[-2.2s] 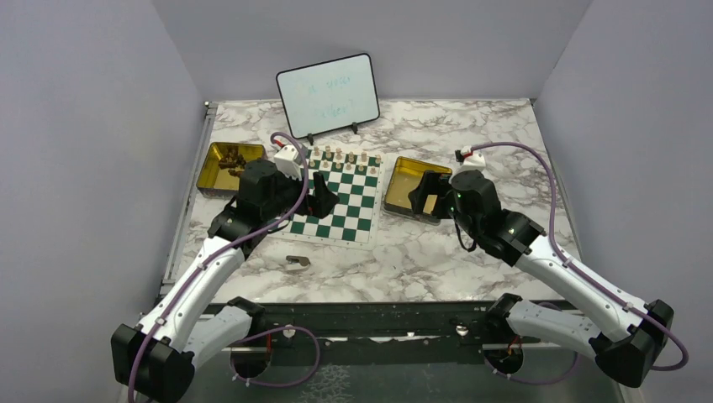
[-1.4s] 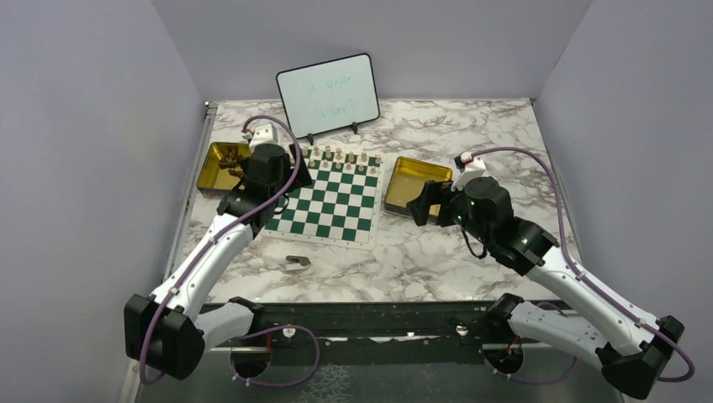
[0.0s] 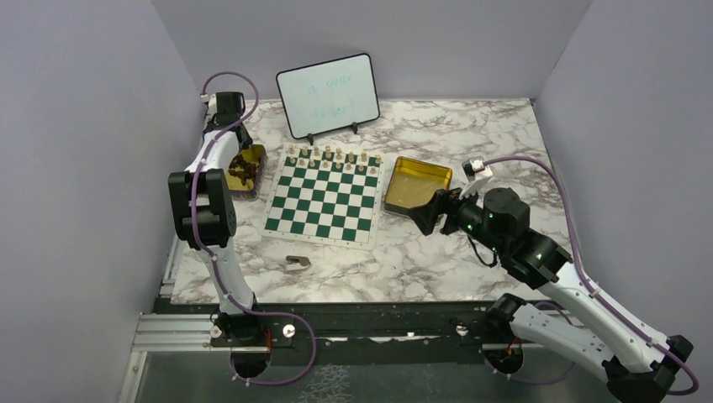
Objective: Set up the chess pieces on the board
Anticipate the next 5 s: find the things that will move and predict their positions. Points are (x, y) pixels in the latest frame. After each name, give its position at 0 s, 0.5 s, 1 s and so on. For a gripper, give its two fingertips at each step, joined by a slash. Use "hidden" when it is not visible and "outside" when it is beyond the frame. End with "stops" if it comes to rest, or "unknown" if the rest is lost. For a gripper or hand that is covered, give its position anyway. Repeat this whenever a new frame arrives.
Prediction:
robot's left gripper: (229, 149)/(239, 144) (234, 153)/(241, 150) (234, 156)/(240, 153) (236, 157)/(240, 154) (237, 156)/(239, 155) (230, 143)/(233, 142) (252, 137)/(254, 136) (302, 174)/(304, 174) (317, 201)/(320, 202) (339, 214)/(342, 214) (337, 216)/(340, 217)
robot's right gripper: (409, 209)/(434, 201) (410, 208)/(435, 201) (411, 207)/(436, 200) (412, 207)/(437, 200) (414, 206)/(439, 199) (414, 206)/(439, 199) (416, 210)/(441, 204) (422, 219)/(446, 213) (425, 223)/(450, 218) stops

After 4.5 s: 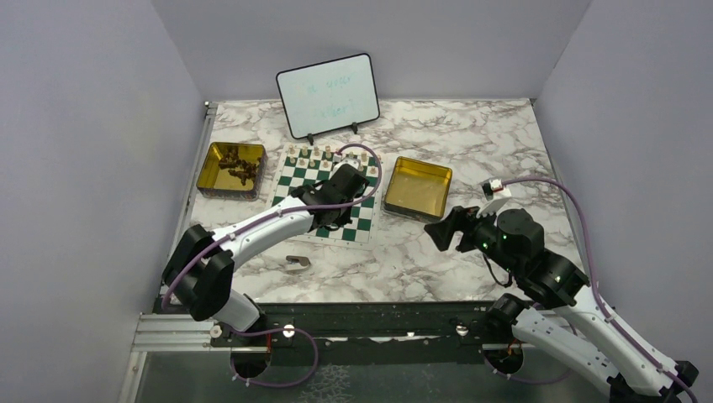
robot's left gripper: (338, 213)/(342, 214) (337, 215)/(340, 216) (335, 221)/(339, 221) (333, 225)/(338, 225) (334, 225)/(337, 225) (326, 220)/(329, 221) (324, 219)/(327, 219) (323, 223)/(325, 223) (317, 223)/(331, 224) (308, 192)/(341, 192) (250, 166)/(276, 158)

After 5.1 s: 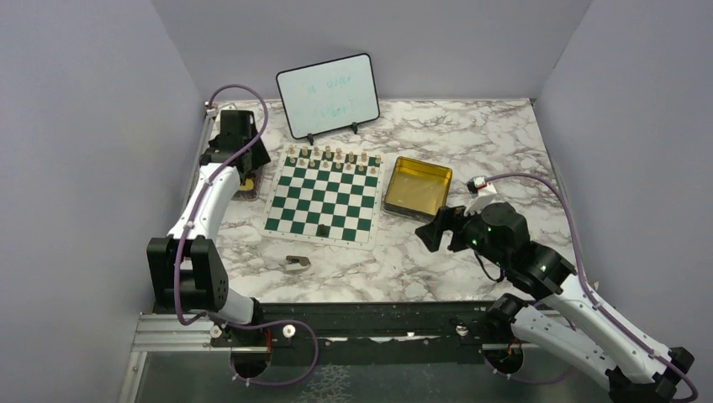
robot's left gripper: (239, 167)/(261, 158) (222, 172)/(236, 163) (231, 166)/(240, 162) (237, 164)/(245, 159) (237, 159)/(246, 155) (240, 162)/(245, 159) (242, 161)/(243, 161) (240, 158)/(240, 158) (238, 151)/(238, 151) (261, 156)/(261, 156) (275, 188)/(275, 187)

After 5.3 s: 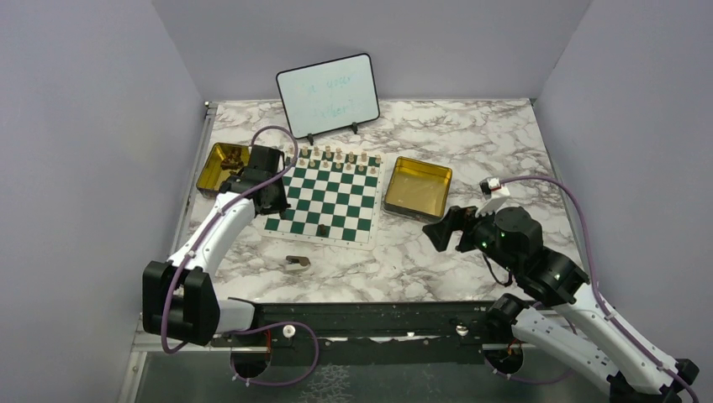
robot's left gripper: (281, 208)/(281, 208) (283, 216)/(283, 216) (284, 219)/(285, 219) (283, 219)/(284, 218) (283, 218)/(285, 217) (278, 218)/(290, 216) (272, 185)/(286, 182) (243, 166)/(255, 161) (241, 158)/(250, 154) (243, 167)/(252, 163) (242, 168)/(250, 165)

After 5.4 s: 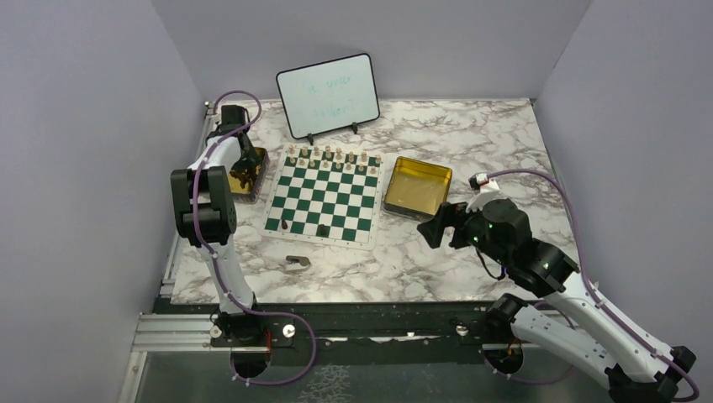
dark brown chess piece: (251, 169) (251, 169) (251, 169) (252, 168) (250, 164) (252, 155) (265, 151) (295, 153) (322, 163) (332, 172) (334, 176)
robot's left gripper: (244, 170)/(252, 166) (247, 169)/(251, 168) (247, 169)/(250, 168) (245, 162)/(248, 161) (242, 156)/(246, 154) (242, 148)/(246, 146) (258, 142)/(262, 141) (291, 144)/(295, 143) (319, 152)/(323, 151) (329, 162)/(332, 161) (330, 167)/(334, 166)
robot's right gripper: (420, 225)/(449, 220) (420, 225)/(449, 220) (421, 224)/(450, 220) (420, 225)/(449, 220) (420, 224)/(449, 219) (420, 224)/(449, 219) (418, 222)/(447, 219) (402, 209)/(429, 206) (380, 178)/(401, 162) (350, 190)/(357, 171) (335, 193)/(337, 180)

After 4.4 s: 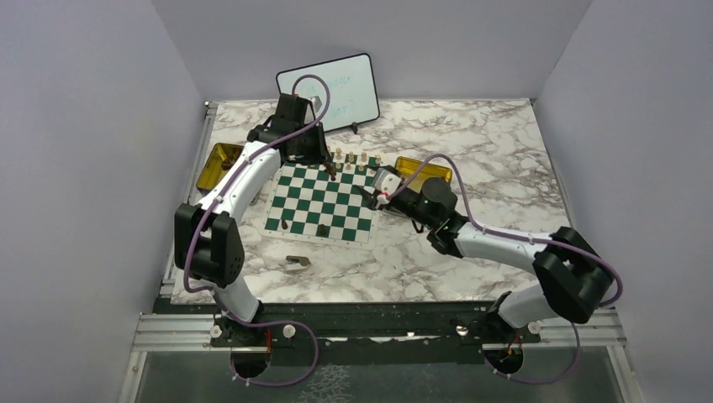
dark brown chess piece: (331, 170) (334, 175) (335, 178) (335, 178) (338, 180) (353, 191) (367, 200) hidden hidden hidden hidden
robot's left gripper: (328, 161)/(331, 161) (330, 165)/(333, 164) (331, 167)/(335, 167) (332, 168)/(335, 167) (331, 168)/(335, 168) (322, 168)/(325, 168) (304, 164)/(308, 163) (298, 166)/(302, 166) stops
robot's right gripper: (355, 184)/(365, 165) (338, 194)/(340, 178) (334, 193)/(335, 180) (332, 189)/(333, 179) (331, 183)/(332, 179) (342, 181)/(344, 176) (369, 204)/(372, 201) (369, 231)/(373, 229) (362, 230)/(365, 228) (360, 235)/(363, 233) (358, 234)/(361, 232)

